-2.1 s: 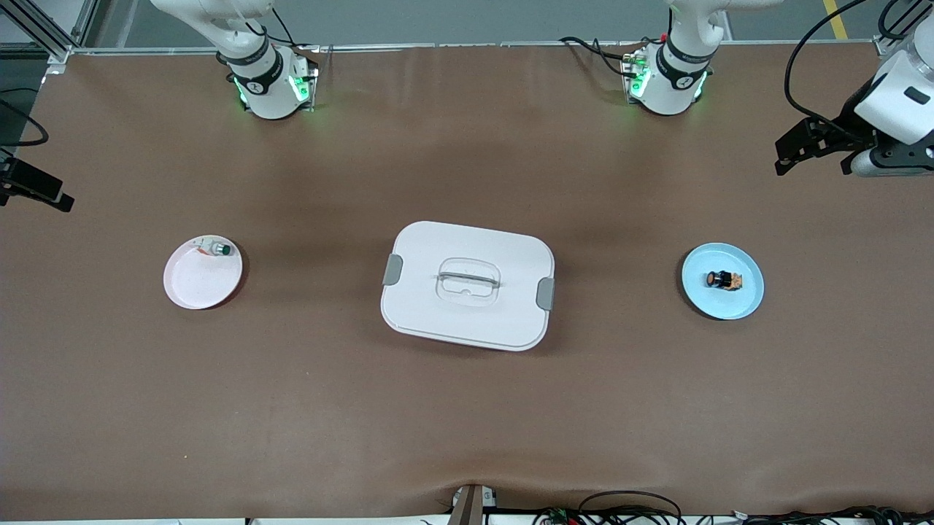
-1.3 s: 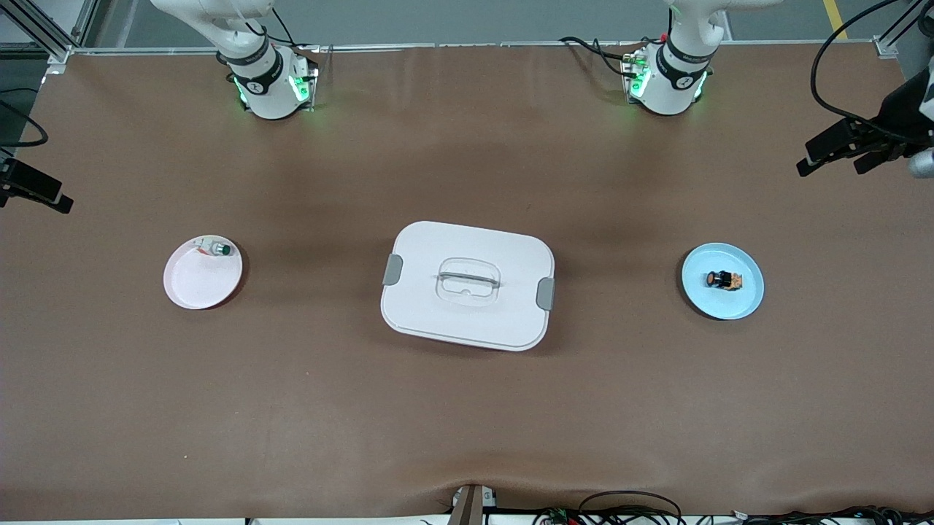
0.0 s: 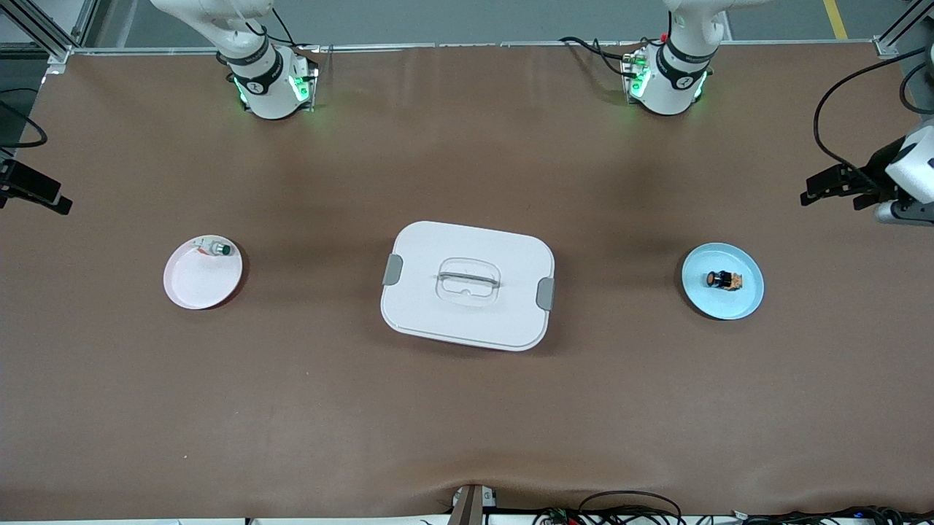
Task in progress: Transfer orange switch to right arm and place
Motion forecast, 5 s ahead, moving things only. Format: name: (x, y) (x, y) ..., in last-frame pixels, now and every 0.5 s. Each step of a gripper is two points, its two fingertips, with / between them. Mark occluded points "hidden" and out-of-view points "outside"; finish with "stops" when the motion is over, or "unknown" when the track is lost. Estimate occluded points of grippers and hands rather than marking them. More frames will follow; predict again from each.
robot's left gripper: (804, 201)/(853, 205) (791, 220)/(839, 224) (773, 239)/(819, 243) (771, 243)/(817, 246) (755, 259)/(800, 264) (733, 280)/(776, 285) (746, 306)/(789, 309) (731, 315)/(774, 317) (712, 309)/(752, 313) (706, 296)/(745, 300) (716, 279)/(756, 284)

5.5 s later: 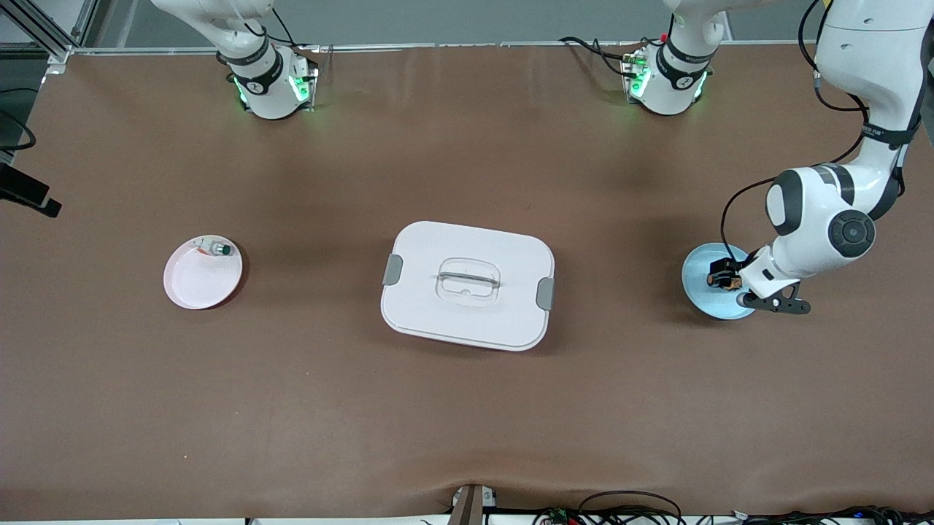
robot's right gripper: outside/(55, 211) outside/(54, 211) outside/(54, 211) outside/(54, 213) (7, 208)/(68, 213) (7, 208)/(68, 214) (10, 207)/(70, 212) (14, 199)/(73, 203) stops

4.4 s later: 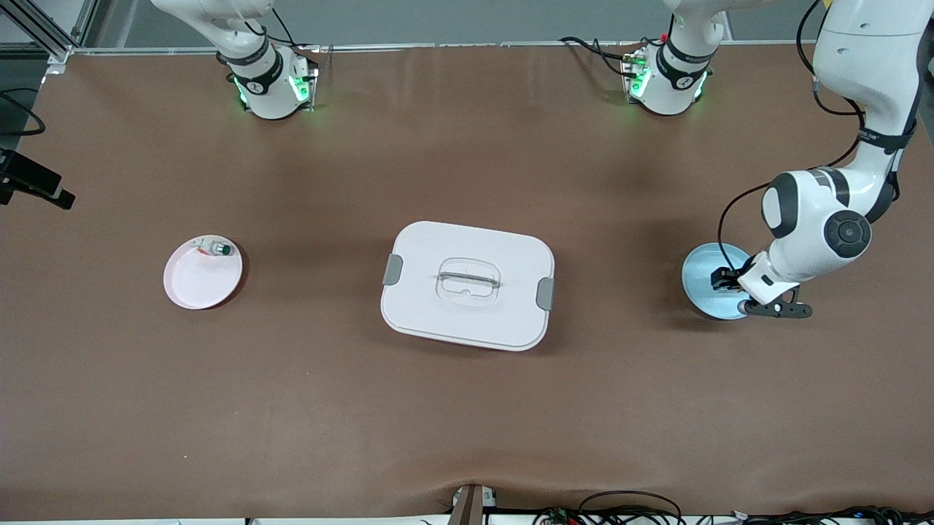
orange and black switch: (728, 280) (735, 274) (711, 265) (687, 255) (660, 246) (616, 242) (573, 238) (535, 229) (497, 222) (459, 217) (440, 216)
robot's left gripper: (717, 286)/(746, 288) (721, 280)/(753, 279) (731, 271)/(763, 268) (701, 266)/(733, 260) (642, 256)/(674, 247) (598, 250)/(626, 235) (558, 251)/(585, 233) (527, 251)/(547, 224) (488, 251)/(495, 217) (451, 247)/(453, 210) (440, 247)/(443, 212)
robot's right gripper: (11, 198)/(69, 203) (7, 198)/(66, 203) (7, 198)/(66, 203) (4, 198)/(63, 204) (0, 198)/(60, 204) outside/(39, 202) outside/(38, 199) (13, 190)/(68, 191) (109, 185)/(136, 177) (161, 172)/(184, 157) (229, 165)/(253, 144)

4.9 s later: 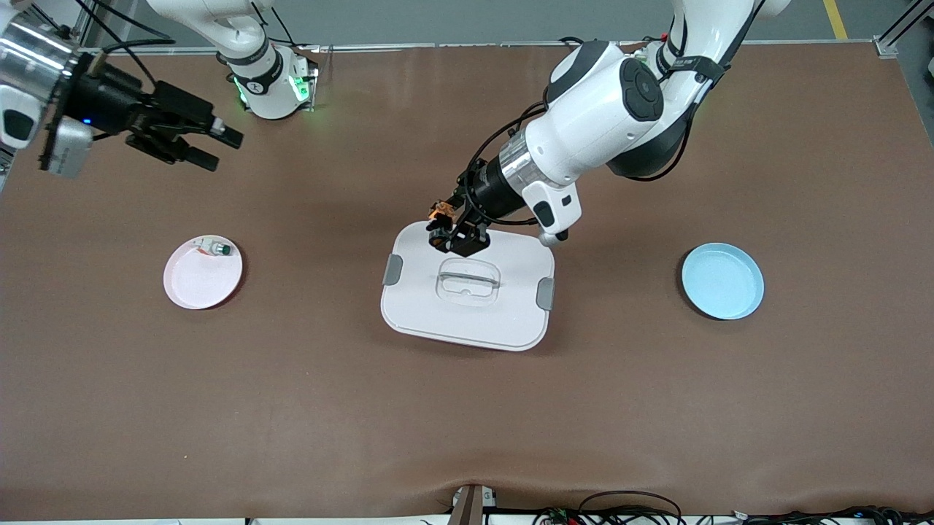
orange and black switch: (441, 216) (436, 216) (431, 214) (425, 211) (419, 208) (413, 204) stops
robot's left gripper: (440, 247)/(443, 212) (435, 248)/(438, 213) (431, 244)/(435, 210) (411, 228)/(417, 195) stops
robot's right gripper: (221, 165)/(245, 144) (301, 173)/(331, 151) (356, 199)/(389, 180) (374, 214)/(409, 196) (396, 218)/(432, 200) (397, 218)/(434, 201) (404, 218)/(433, 203) (403, 213)/(431, 199) (403, 213)/(428, 201) (414, 208)/(427, 201) (414, 208)/(428, 201)

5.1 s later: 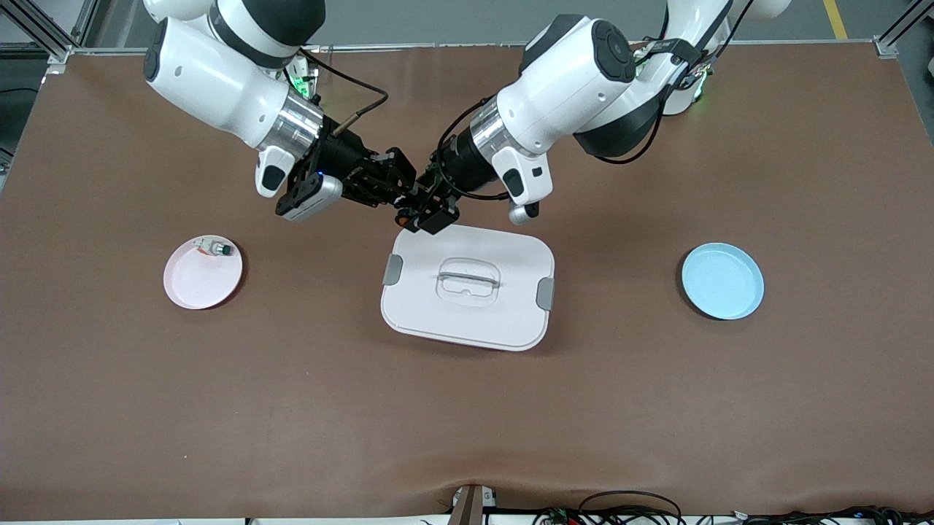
orange and black switch: (409, 207) (400, 209) (364, 214) (287, 222) (196, 230) (157, 238) (159, 248) (159, 252) (161, 261) (174, 268) (188, 274)
robot's left gripper: (408, 227)/(415, 190) (417, 232)/(424, 187) (470, 243)/(473, 195) (587, 228)/(600, 182) (644, 228)/(684, 205) (707, 241)/(763, 234) (775, 254)/(831, 254) (769, 256)/(827, 256) (770, 243)/(827, 242) (782, 220)/(840, 217) (775, 214)/(834, 213)
robot's right gripper: (414, 208)/(427, 202) (409, 208)/(423, 200) (365, 221)/(381, 210) (280, 227)/(294, 213) (173, 242)/(185, 224) (140, 252)/(150, 235) (150, 259)/(158, 243) (151, 262)/(160, 247) (150, 270)/(158, 257) (168, 281)/(175, 267) (179, 285)/(185, 272)

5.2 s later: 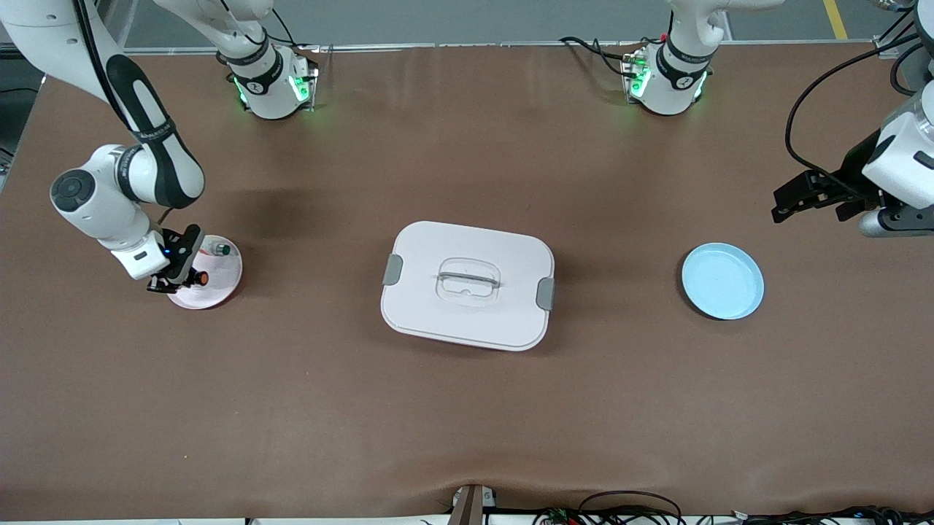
robot's right gripper: (183, 286)/(189, 274) (194, 288)/(199, 275) (193, 291)/(200, 276) (183, 301)/(198, 268) (163, 293)/(179, 257) (132, 270)/(162, 236) (114, 236)/(153, 210) (87, 211)/(131, 188) (87, 212)/(134, 192) (73, 210)/(128, 195) (44, 200)/(104, 196)

